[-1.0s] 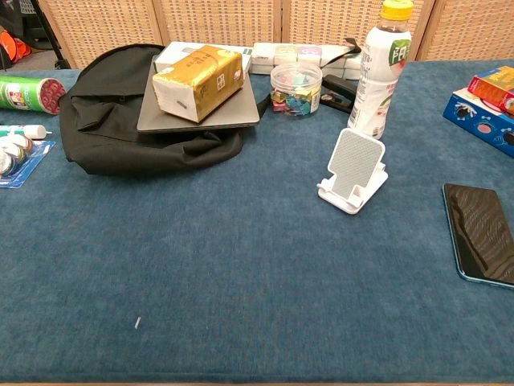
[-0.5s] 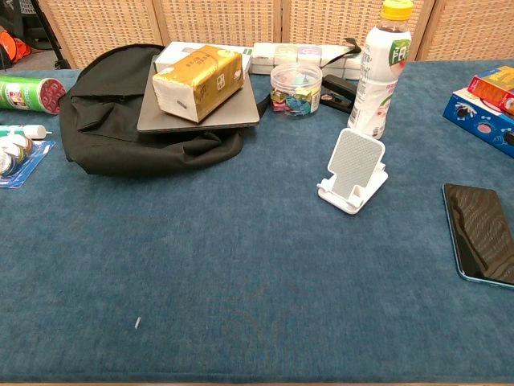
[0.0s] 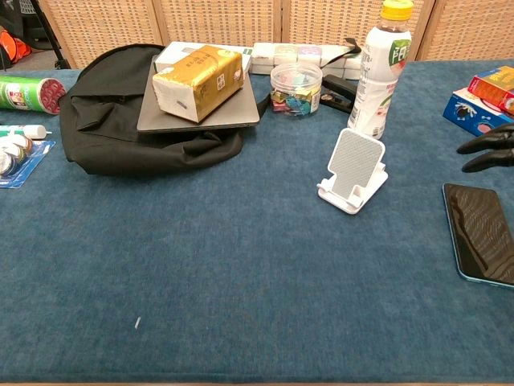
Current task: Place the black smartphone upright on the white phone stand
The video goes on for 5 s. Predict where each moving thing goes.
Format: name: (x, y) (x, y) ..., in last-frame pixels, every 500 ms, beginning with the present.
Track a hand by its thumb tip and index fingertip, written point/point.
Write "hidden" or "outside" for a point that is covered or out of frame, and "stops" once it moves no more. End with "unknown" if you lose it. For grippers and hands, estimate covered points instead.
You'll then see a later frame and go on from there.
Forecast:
black smartphone: (481, 233) (481, 233) (481, 233) (481, 233) (481, 233) (486, 233) (497, 231) (500, 197) (475, 119) (436, 72) (389, 64)
five-fingered robot hand: (512, 193)/(463, 169) (512, 229)/(439, 217) (512, 229)/(425, 225) (512, 229)/(422, 229) (512, 231)/(428, 235) (512, 236)/(439, 237) (512, 244)/(461, 237) (512, 215)/(461, 200) (499, 152)/(433, 126) (461, 109)/(391, 84) (414, 98)/(341, 76)

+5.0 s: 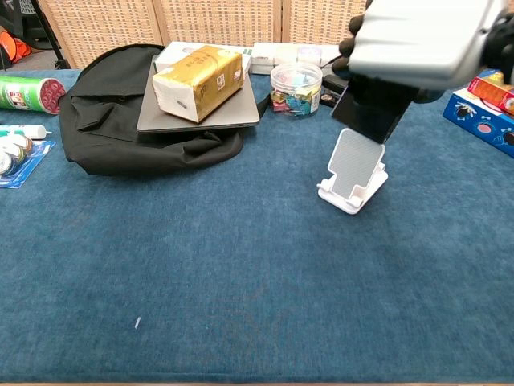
black smartphone: (389, 64) (372, 95) (385, 96) (363, 109) (356, 122) (364, 134) (368, 139) (375, 143) (383, 144) stops
white phone stand: (353, 171) (353, 171) (358, 173) (358, 173) (358, 173) (361, 174) (364, 174) (367, 172) stops
five-fingered robot hand: (414, 98)/(341, 76) (397, 122)/(323, 109) (404, 130)/(334, 114) (382, 148)/(315, 133) (376, 163)/(313, 152) (383, 174)/(321, 164) (387, 179)/(325, 170) (395, 185)/(332, 177) (409, 189)/(321, 178) (408, 191)/(308, 166) (421, 157)/(316, 120)

